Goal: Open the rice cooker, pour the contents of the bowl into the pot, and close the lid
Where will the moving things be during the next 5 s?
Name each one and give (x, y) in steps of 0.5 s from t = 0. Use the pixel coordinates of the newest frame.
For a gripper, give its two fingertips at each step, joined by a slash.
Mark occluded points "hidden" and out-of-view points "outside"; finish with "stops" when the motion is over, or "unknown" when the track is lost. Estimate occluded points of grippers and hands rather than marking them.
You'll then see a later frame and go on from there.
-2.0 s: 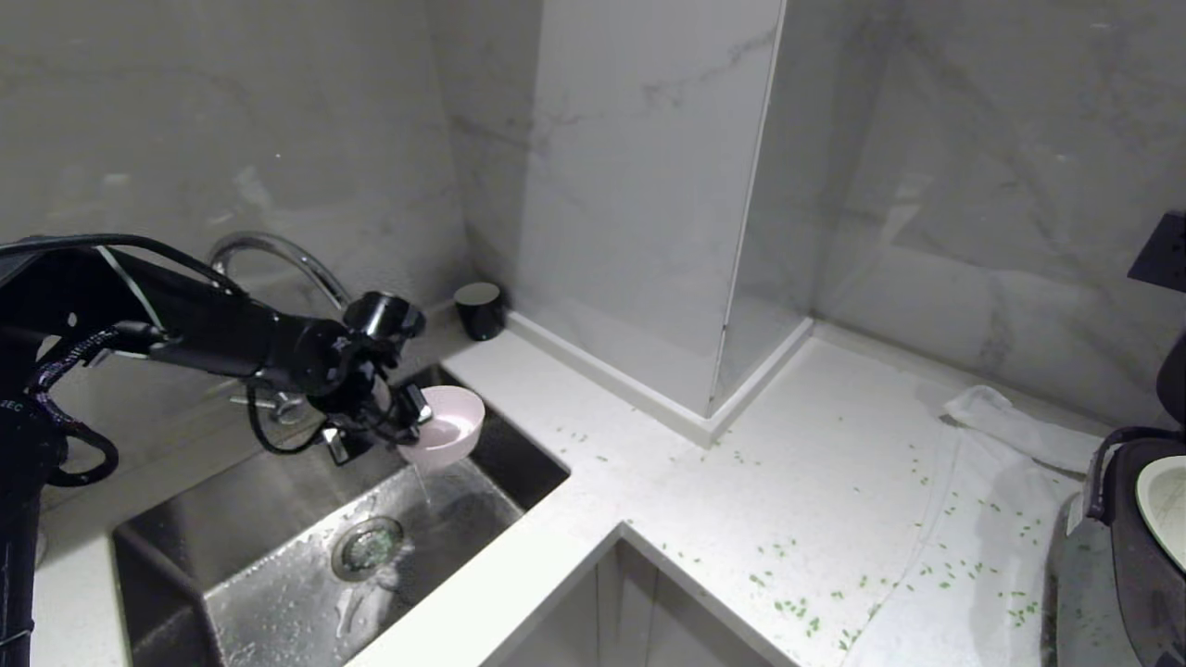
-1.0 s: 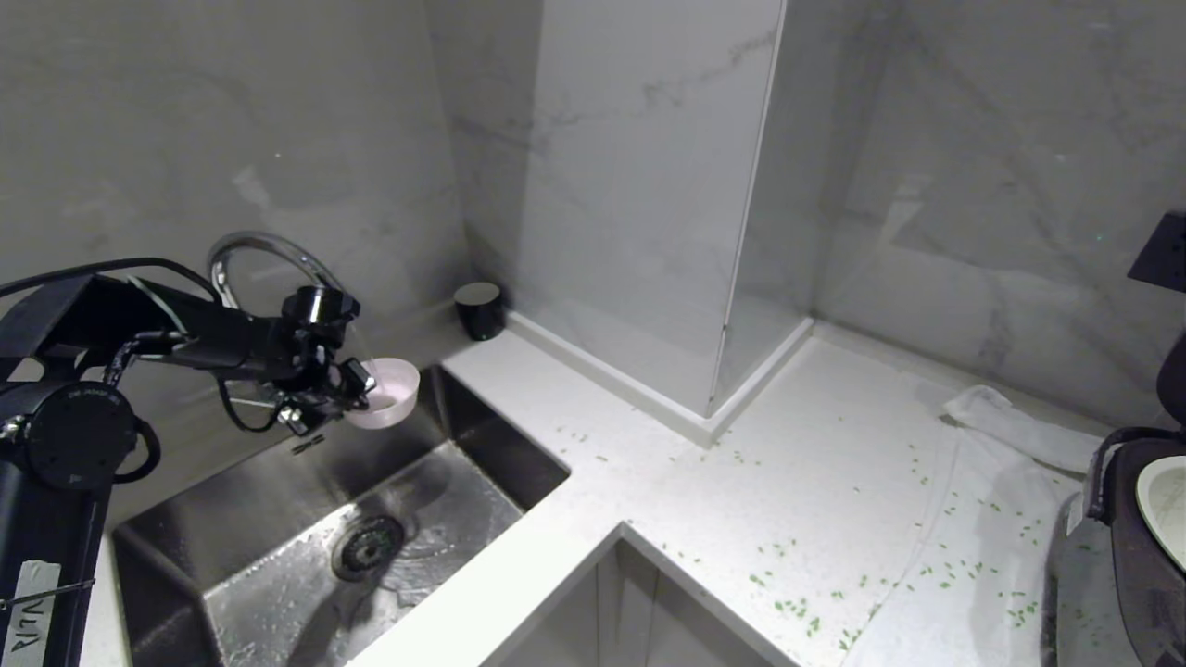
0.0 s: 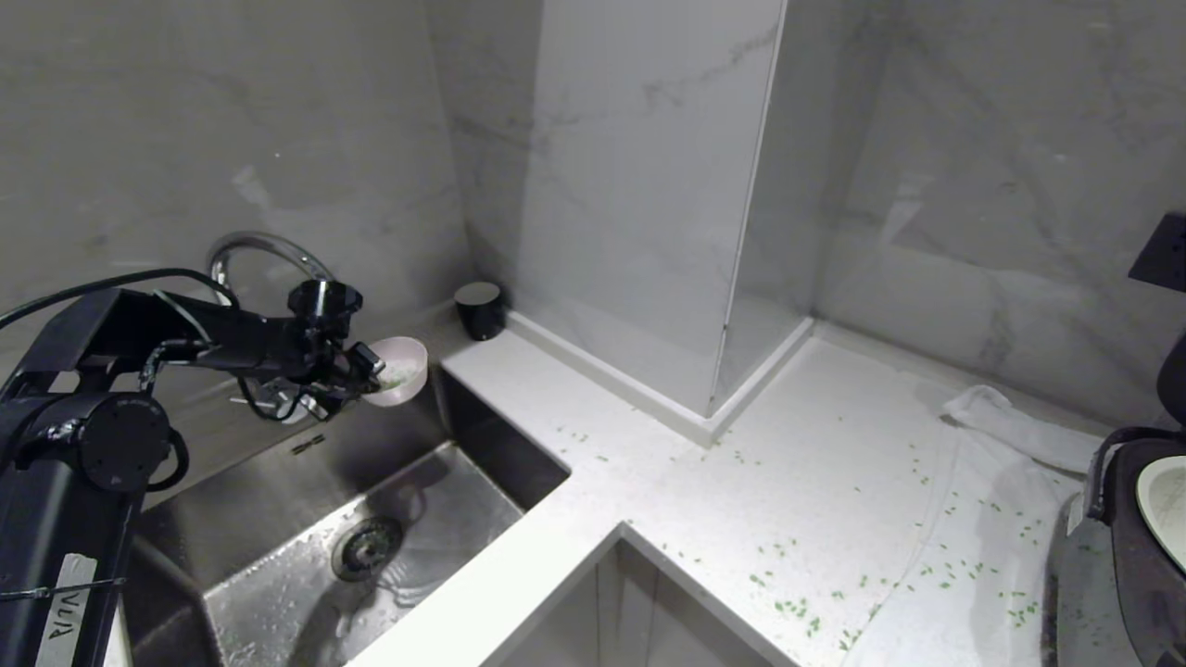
pink bowl: (389, 371) (381, 374) (377, 382) (384, 387) (373, 395) (417, 424) (498, 436) (578, 432) (621, 454) (633, 464) (632, 465)
robot's left gripper: (359, 388)/(362, 386) (352, 388)/(354, 385) (339, 397)/(342, 395) (355, 399)/(358, 396) (333, 409)/(336, 407) (381, 432)/(384, 430) (465, 440)/(469, 439) (543, 428)/(547, 426) (587, 450)/(591, 449) (599, 463)/(602, 462) (578, 459)/(618, 446)

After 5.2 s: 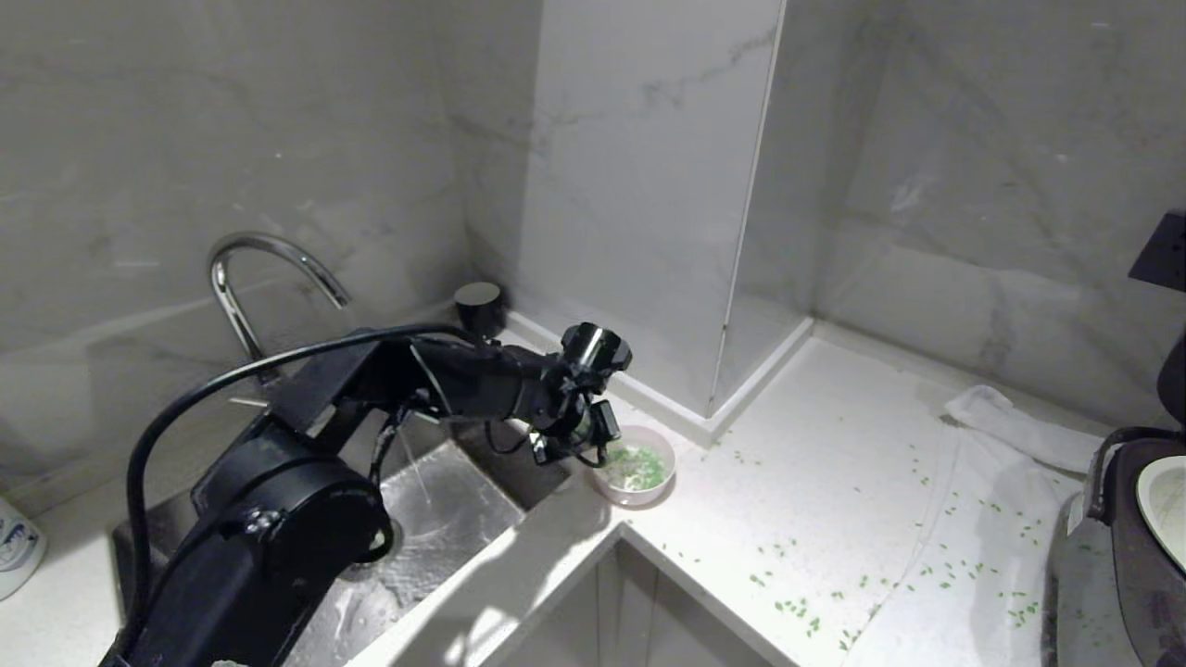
robot's left gripper: (560, 448)/(609, 430) (483, 431)/(548, 402) (358, 481)/(437, 437) (229, 464)/(302, 415) (235, 426)/(243, 421) (247, 409)/(249, 407) (240, 398)/(242, 396) (229, 400)/(231, 398) (257, 413)/(259, 411) (307, 406)/(310, 404) (349, 386)/(352, 385)

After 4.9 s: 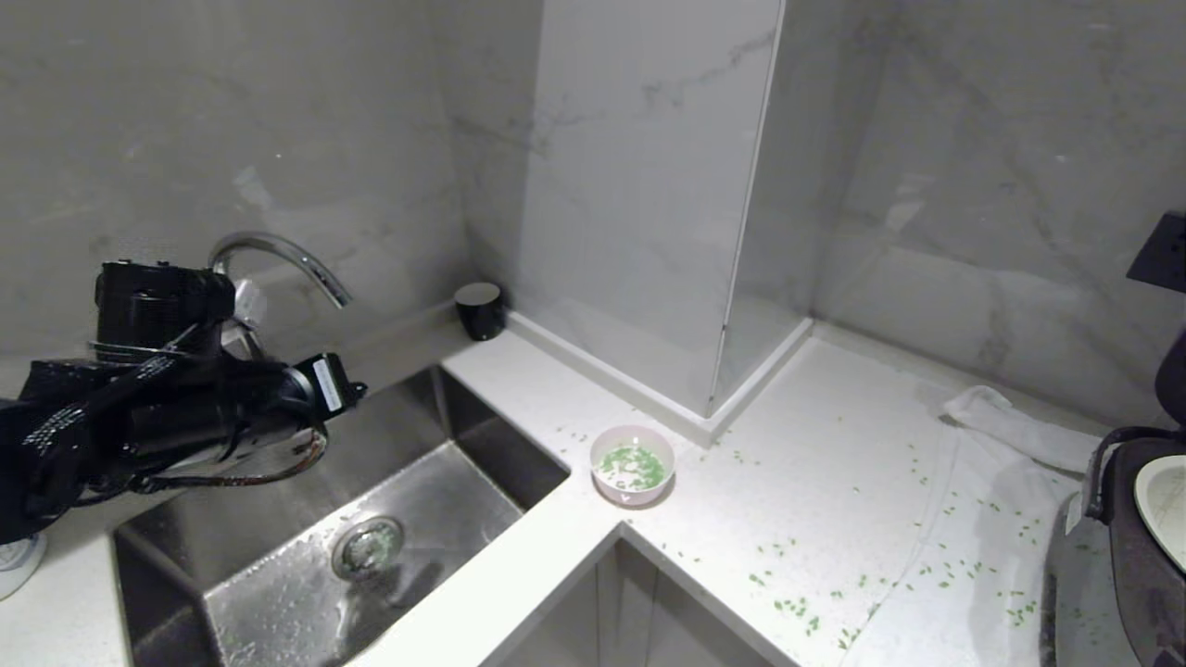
pink bowl: (632, 465) (632, 465) (632, 465) (632, 465) (632, 464) (631, 451) (617, 422) (546, 423) (353, 465) (198, 525) (159, 564)
chrome faucet handle: hidden (269, 406) (269, 406) (269, 406) (269, 405) (275, 394) (284, 374) (189, 404) (32, 461) hidden hidden
robot's left gripper: (352, 388)/(355, 387) (271, 384)/(275, 383) (34, 412)/(38, 412) outside outside outside stops

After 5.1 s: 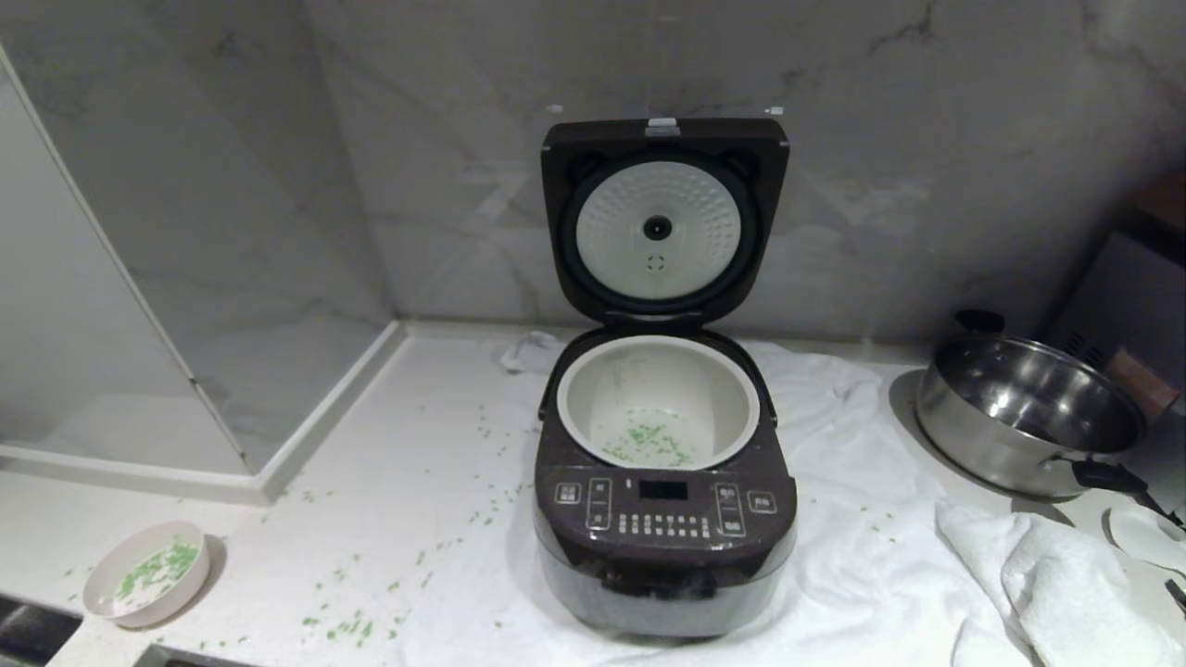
pink bowl: (148, 574) (87, 653) (83, 659) (92, 646) stops
robot's left gripper: outside outside outside outside outside outside outside outside outside/(65, 638) outside/(89, 661) outside

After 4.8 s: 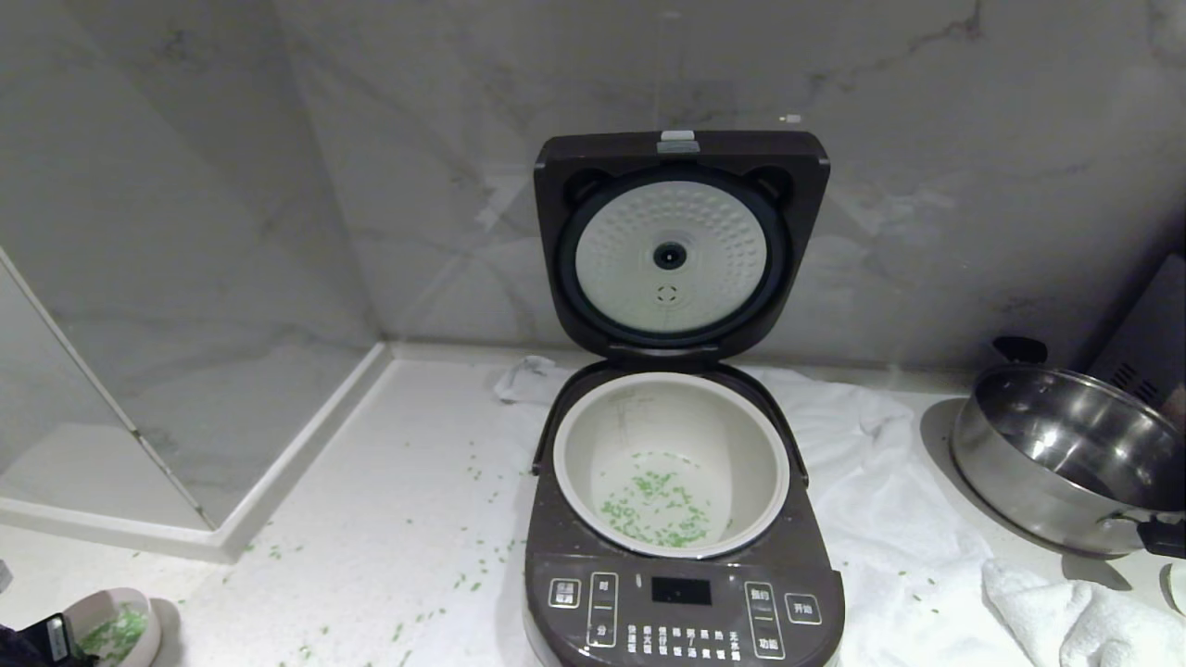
pink bowl: (93, 641) (95, 641) (103, 642) (140, 647) (179, 625) (218, 604) (255, 584) (290, 566) (316, 545) (351, 509) (395, 464)
robot's left gripper: outside outside outside outside outside (169, 640)/(173, 637) (220, 599)/(224, 597) (258, 577)/(262, 575) (266, 573)/(270, 571) (309, 530)/(313, 528) (351, 475)/(355, 473)

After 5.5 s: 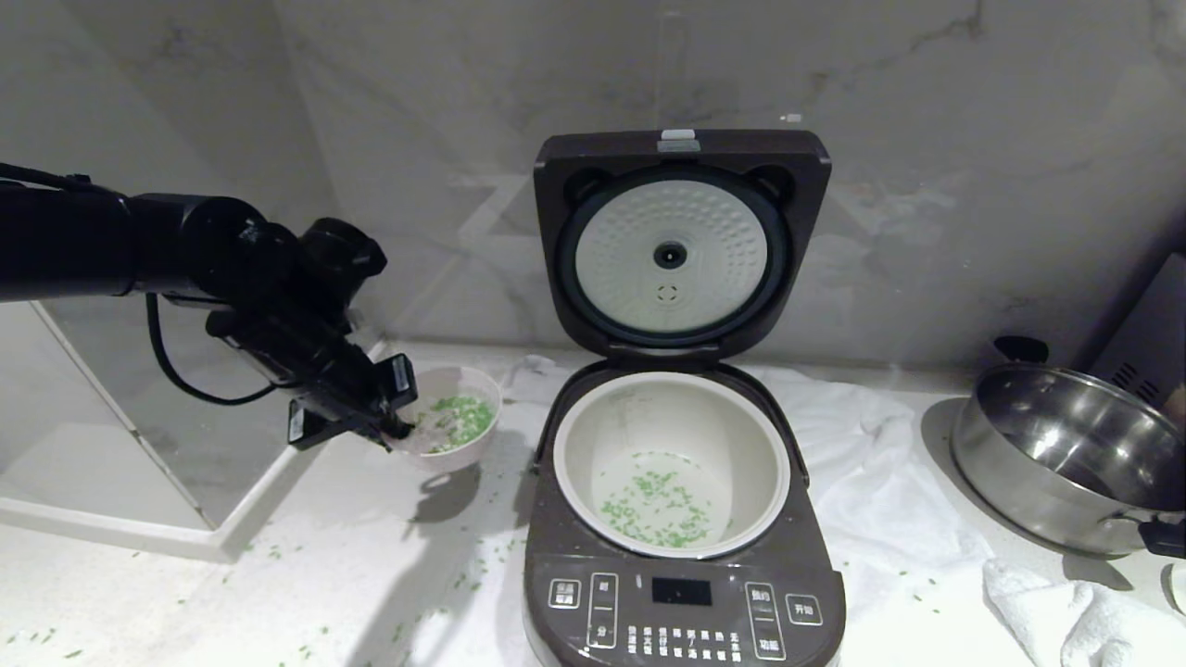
pink bowl: (443, 417) (510, 415) (577, 413) (636, 409) (669, 397) (682, 397) (707, 345) (708, 367) (698, 346) (679, 307) (667, 283)
robot's left gripper: (401, 438)/(405, 437) (466, 411)/(470, 409) (553, 438)/(557, 437) (592, 418)/(596, 416) (621, 405)/(624, 404) (640, 390)/(643, 389) (655, 319)/(659, 320) (658, 338)/(662, 339) (650, 317)/(653, 318) (623, 298)/(627, 299) (620, 241)/(624, 243)

